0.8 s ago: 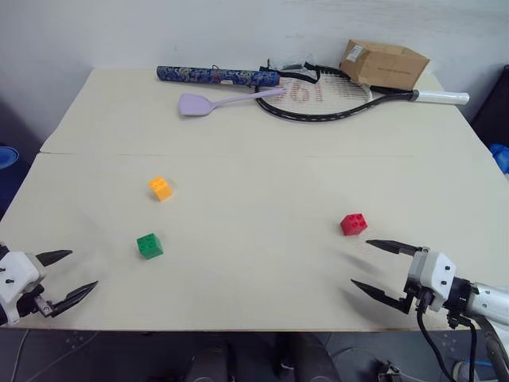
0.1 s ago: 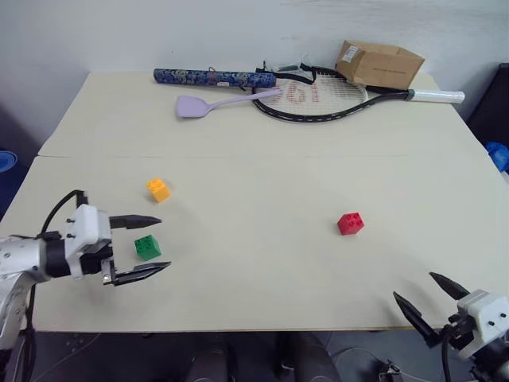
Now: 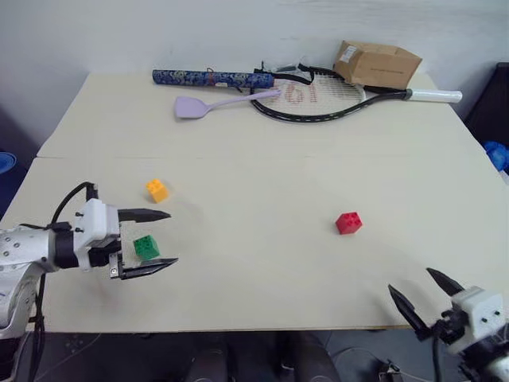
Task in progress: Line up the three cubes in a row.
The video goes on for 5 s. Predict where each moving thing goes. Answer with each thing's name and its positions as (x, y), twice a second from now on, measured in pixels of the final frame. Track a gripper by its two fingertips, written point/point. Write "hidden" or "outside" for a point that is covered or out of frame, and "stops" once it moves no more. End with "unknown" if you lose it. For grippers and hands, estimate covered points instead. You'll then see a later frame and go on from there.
red toy cube: (348, 223) (350, 224) (329, 230) (314, 243) (311, 250) (316, 251) (313, 251) (314, 251) stops
green toy cube: (146, 248) (146, 248) (143, 249) (144, 249) (147, 247) (154, 244) (150, 243) (231, 242) (251, 245) stops
orange toy cube: (157, 190) (156, 189) (152, 191) (153, 190) (157, 189) (165, 187) (161, 189) (162, 188) (164, 187) (163, 187) (167, 186)
left gripper: (171, 216)/(178, 259) (189, 208)/(196, 251) (185, 212)/(194, 255) (172, 214)/(184, 254) (92, 247)/(115, 276) (92, 249)/(115, 275) (143, 236)/(157, 251) (229, 234)/(235, 252) (252, 231)/(255, 254) (179, 228)/(190, 256) (114, 200)/(139, 223)
right gripper: (426, 268)/(388, 284) (370, 211)/(332, 220) (333, 218)/(318, 236) (308, 231)/(308, 256) (323, 229)/(322, 265) (336, 224)/(329, 267) (332, 220)/(324, 263) (352, 223)/(340, 266) (359, 224)/(345, 266) (354, 219)/(341, 261) (346, 211)/(333, 252)

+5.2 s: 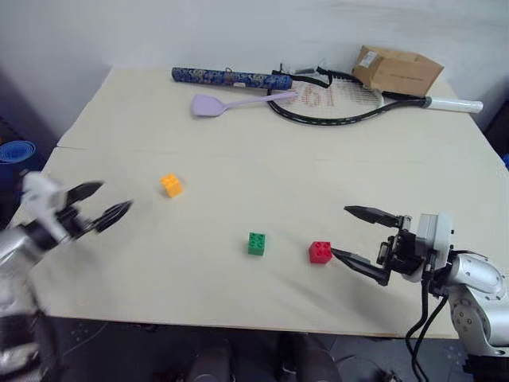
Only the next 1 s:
orange toy cube: (171, 185) (158, 189) (179, 205)
left gripper: (103, 182)/(133, 201) (154, 178)/(170, 194) (177, 198)/(180, 215)
right gripper: (344, 208)/(329, 248) (344, 218)/(326, 256) (352, 220)/(332, 258)

